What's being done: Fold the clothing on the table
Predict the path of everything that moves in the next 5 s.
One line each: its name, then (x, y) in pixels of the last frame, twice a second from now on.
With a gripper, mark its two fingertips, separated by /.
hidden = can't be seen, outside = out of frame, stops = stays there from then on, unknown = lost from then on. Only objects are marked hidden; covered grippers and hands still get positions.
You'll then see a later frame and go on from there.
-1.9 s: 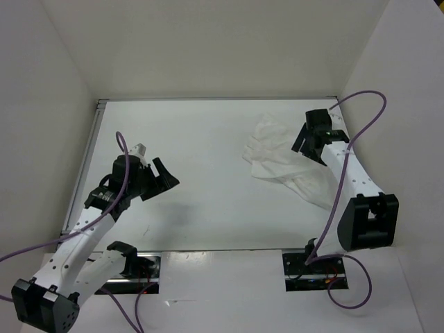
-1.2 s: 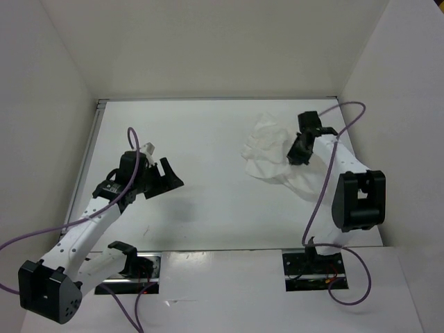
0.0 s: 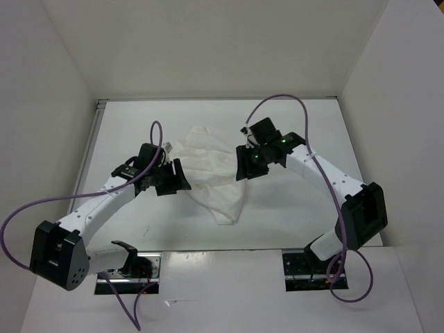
white pleated skirt: (207, 173) (207, 173) (207, 173) (215, 169) (225, 164) (234, 159) (245, 151) (236, 174) (236, 183) (219, 152) (216, 147)
robot's left gripper: (177, 191)/(190, 187) (173, 183)/(189, 179) (167, 183)/(183, 178) (165, 184)/(181, 178) (159, 183)/(176, 177) (159, 185)/(175, 178) (161, 185)/(176, 179) (161, 185)/(177, 179) (160, 185)/(175, 178) (163, 184)/(178, 177) (175, 134)/(190, 126)
robot's right gripper: (236, 179)/(246, 178) (224, 210)/(234, 204) (225, 219)/(234, 212) (224, 202)/(224, 202) (219, 113)/(219, 113) (219, 124)/(219, 124) (239, 118)/(239, 118) (252, 131)/(252, 131) (198, 122)/(198, 122) (206, 92)/(215, 93) (225, 115)/(236, 115)

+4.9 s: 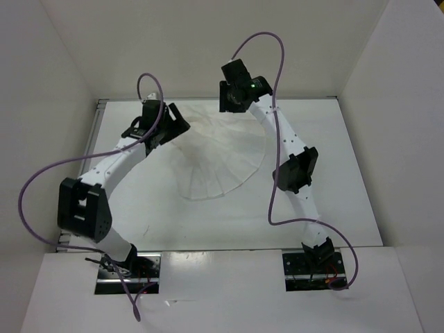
white pleated skirt: (216, 147) (216, 147) (218, 151) (228, 173) (227, 193) (213, 196) (210, 196) (206, 187) (201, 179) (202, 182) (201, 184)
robot's left gripper: (173, 135)/(188, 126) (177, 140)/(190, 132) (187, 133)/(187, 133) (238, 165)/(238, 165) (178, 165)/(178, 165) (163, 171)/(163, 171) (165, 177)/(165, 177) (172, 145)/(172, 145) (168, 145)/(168, 145) (169, 156)/(169, 156) (170, 156)/(170, 156)
robot's right gripper: (222, 111)/(232, 111) (237, 116)/(249, 116) (237, 120)/(249, 120) (252, 114)/(265, 115) (249, 117)/(261, 118) (234, 156)/(234, 156) (232, 175)/(232, 175) (254, 195)/(254, 195) (231, 144)/(238, 144) (224, 138)/(231, 137) (220, 137)/(227, 136)

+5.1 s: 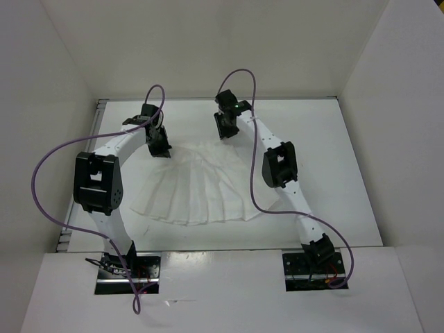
white pleated skirt: (201, 185) (199, 183) (200, 183) (200, 183) (200, 183) (199, 183) (209, 129) (213, 109) (222, 129) (217, 154) (214, 151)
robot's left gripper: (169, 156)/(169, 156) (163, 156)/(163, 156) (162, 156)/(162, 156) (163, 155)/(163, 155) (163, 155)/(163, 155) (163, 155)/(163, 155) (163, 111)/(163, 111) (165, 90)/(165, 90) (159, 107)/(159, 107) (173, 118)/(173, 118) (174, 123)/(174, 123)
robot's right gripper: (222, 138)/(226, 137) (239, 134)/(239, 134) (254, 121)/(264, 122) (235, 129)/(243, 129) (234, 140)/(238, 141) (231, 144)/(231, 144) (252, 96)/(252, 96) (261, 76)/(261, 76) (281, 91)/(281, 91) (263, 106)/(263, 106) (258, 115)/(258, 115)

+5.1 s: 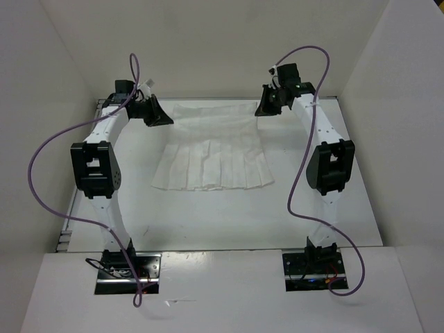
white pleated skirt: (214, 149) (214, 173) (216, 177) (216, 177) (216, 177) (216, 177) (216, 177) (216, 177) (216, 177) (216, 177) (221, 184)
robot's left gripper: (172, 122)/(172, 122) (170, 154)/(170, 154) (171, 180)/(171, 180) (171, 165)/(171, 165) (173, 132)/(178, 130) (178, 144)/(181, 142) (181, 148)/(187, 145) (182, 147)/(188, 142) (188, 146)/(193, 141) (200, 144)/(200, 144) (193, 174)/(199, 171)
robot's right gripper: (257, 115)/(257, 115) (258, 158)/(258, 158) (259, 173)/(263, 174) (261, 157)/(266, 158) (257, 149)/(257, 149) (252, 140)/(252, 140) (249, 142)/(249, 142) (242, 141)/(242, 141) (241, 142)/(241, 142) (241, 141)/(241, 141) (241, 147)/(241, 147)

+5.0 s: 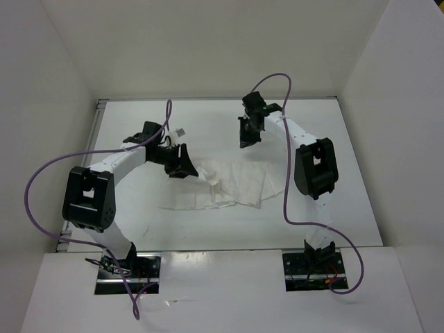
robot's left gripper: (191, 177)/(198, 174) (183, 180)/(191, 179) (181, 199)/(188, 197) (179, 191)/(188, 188) (183, 201)/(189, 199) (188, 206)/(193, 205) (188, 206)/(193, 205) (188, 206)/(193, 205) (190, 206)/(194, 204) (191, 205)/(195, 204) (188, 186)/(198, 184)
robot's right gripper: (241, 147)/(241, 147) (242, 153)/(245, 153) (262, 158)/(267, 160) (259, 168)/(264, 169) (259, 172)/(261, 173) (258, 165)/(259, 165) (262, 161)/(266, 163) (259, 178)/(261, 178) (260, 153)/(260, 153) (263, 165)/(266, 166) (267, 149)/(273, 150)

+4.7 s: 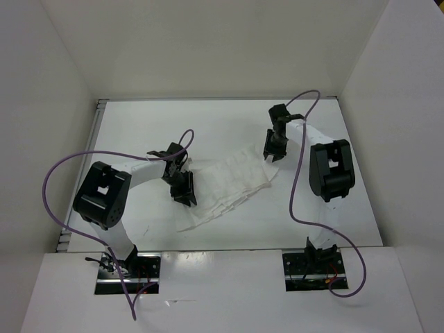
white pleated skirt: (223, 187) (222, 186) (220, 186) (220, 183) (220, 182) (215, 182) (213, 182) (214, 182) (213, 182) (213, 180) (212, 178)
robot's left gripper: (190, 205)/(195, 203) (191, 179)/(201, 178) (200, 182)/(209, 179) (193, 164)/(201, 161) (189, 175)/(198, 173) (189, 183)/(198, 180) (194, 173)/(203, 171) (200, 186)/(205, 185) (206, 195)/(211, 194) (216, 194)/(221, 193) (214, 187)/(220, 186)
robot's right gripper: (266, 159)/(272, 160) (263, 161)/(269, 162) (260, 188)/(265, 190) (257, 174)/(270, 178) (262, 177)/(276, 183) (251, 180)/(259, 186) (256, 185)/(256, 185) (257, 184)/(257, 184) (254, 180)/(254, 180) (244, 156)/(244, 156) (241, 152)/(241, 152)

